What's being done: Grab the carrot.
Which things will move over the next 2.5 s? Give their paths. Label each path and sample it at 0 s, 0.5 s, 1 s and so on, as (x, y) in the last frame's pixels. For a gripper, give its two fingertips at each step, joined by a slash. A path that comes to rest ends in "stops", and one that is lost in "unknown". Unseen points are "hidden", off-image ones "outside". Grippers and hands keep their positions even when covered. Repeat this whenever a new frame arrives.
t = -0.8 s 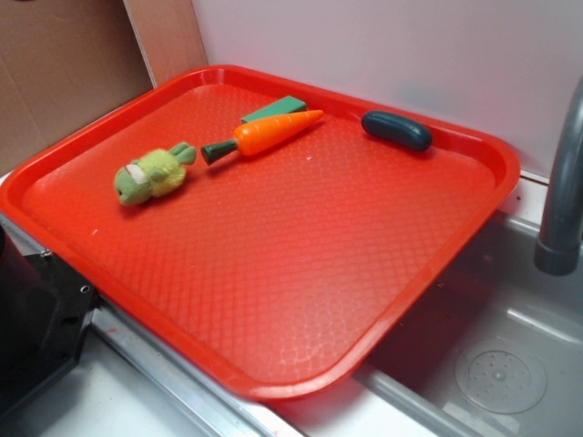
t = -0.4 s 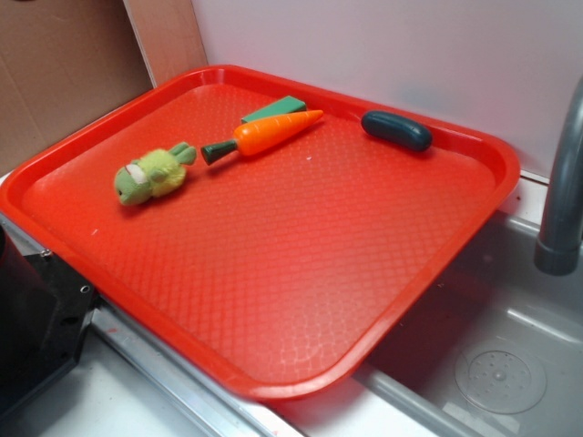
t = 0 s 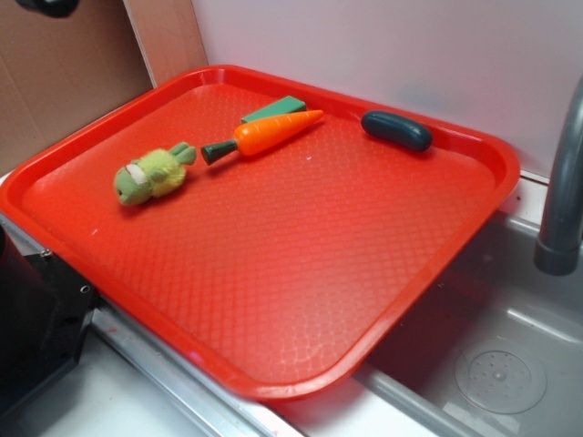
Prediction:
robot's right gripper: outside/(62, 10) (82, 30)/(135, 46) (160, 76)/(212, 93) (225, 126)/(269, 145) (237, 136)/(269, 151) (241, 132)/(272, 146)

